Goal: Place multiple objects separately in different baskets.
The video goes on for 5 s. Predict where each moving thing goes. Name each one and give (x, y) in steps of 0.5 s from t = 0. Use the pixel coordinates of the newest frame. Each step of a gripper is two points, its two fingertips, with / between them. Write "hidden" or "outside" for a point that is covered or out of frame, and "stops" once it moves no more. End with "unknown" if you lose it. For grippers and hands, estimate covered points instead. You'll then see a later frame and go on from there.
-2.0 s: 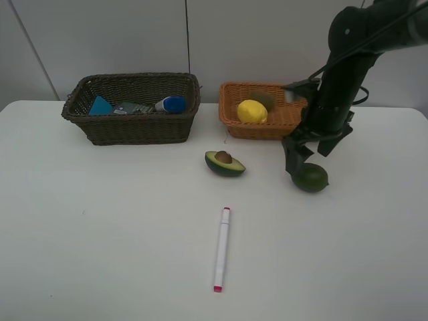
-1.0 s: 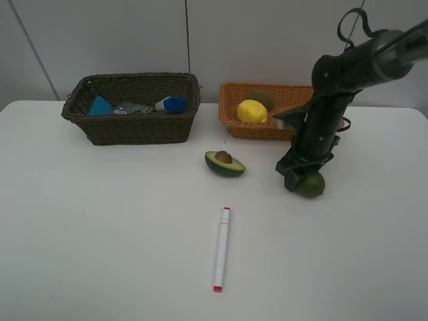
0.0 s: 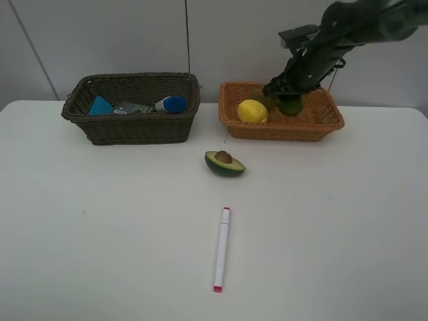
green lime: (290, 104) (281, 110) (276, 112) stops
avocado half with pit: (225, 164) (225, 164) (225, 164) (225, 164) (225, 164) (225, 164) (225, 164) (226, 163) (237, 152) (262, 131) (287, 111)
black robot gripper: (274, 106)/(298, 98) (272, 106)/(299, 100) (272, 98)/(308, 94) (250, 112)/(289, 104) (224, 136)/(263, 122) (209, 164)/(242, 147) (207, 172)/(239, 155) (209, 175)/(237, 158) (222, 161)/(246, 148) (250, 135)/(279, 127) (278, 108)/(312, 105)

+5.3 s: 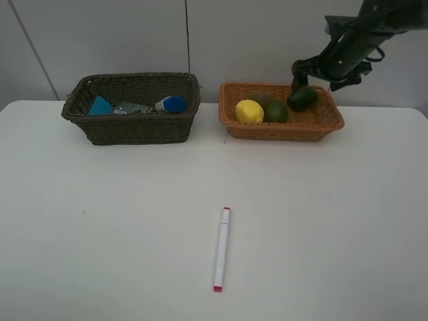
avocado half with pit: (302, 98) (312, 109) (312, 110) hidden hidden hidden hidden (312, 110) stops
white marker with pink ends: (222, 249) (222, 249) (222, 249) (222, 249) (222, 249) (230, 249) (234, 248) (220, 180) (205, 145) (189, 116) (174, 88)
black robot gripper: (296, 92)/(333, 91) (301, 121)/(348, 123) (260, 180)/(316, 182) (194, 226)/(253, 228) (201, 242)/(255, 238) (223, 242)/(241, 239) (225, 239)/(238, 237) (210, 166)/(222, 165) (194, 130)/(205, 130) (178, 102)/(190, 102) (162, 73)/(174, 73)

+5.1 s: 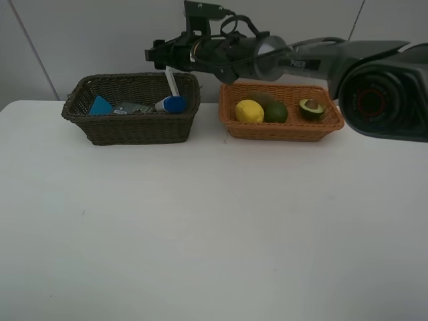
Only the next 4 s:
white marker with pink ends: (172, 83) (162, 93) (156, 99) stops
black robot gripper: (160, 68)/(171, 69) (224, 50)/(256, 44) (262, 39)/(307, 29) outside outside outside outside outside outside

